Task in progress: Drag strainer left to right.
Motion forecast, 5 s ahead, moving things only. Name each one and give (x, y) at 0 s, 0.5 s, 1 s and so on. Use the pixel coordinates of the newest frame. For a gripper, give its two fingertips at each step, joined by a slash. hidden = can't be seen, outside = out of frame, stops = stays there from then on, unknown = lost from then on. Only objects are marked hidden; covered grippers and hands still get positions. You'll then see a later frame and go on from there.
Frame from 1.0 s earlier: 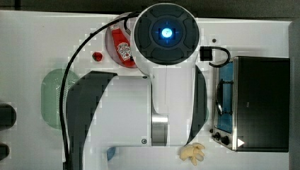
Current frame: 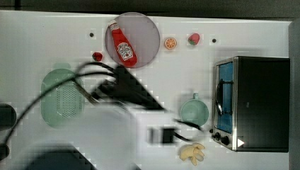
green oval strainer: (62, 99) (62, 99) (62, 99) (63, 98) (67, 97) (86, 96) (109, 95) (138, 95) (157, 96) (165, 99) (165, 99)
gripper: (137, 118)/(112, 91) (75, 119)/(64, 97) (60, 119)/(56, 97) (75, 116)/(75, 97) (84, 111)/(84, 92) (101, 111)/(102, 93) (121, 109)/(123, 91) (150, 110)/(152, 92) (170, 110)/(172, 92) (174, 113)/(174, 95) (170, 111)/(164, 91)

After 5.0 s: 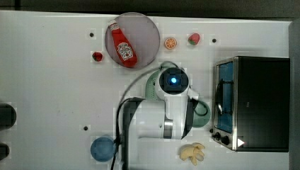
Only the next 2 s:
gripper: (171, 109)/(164, 89) (187, 103)/(167, 75) (188, 120)/(162, 92) (192, 118)/(168, 93) (192, 118)/(166, 92)

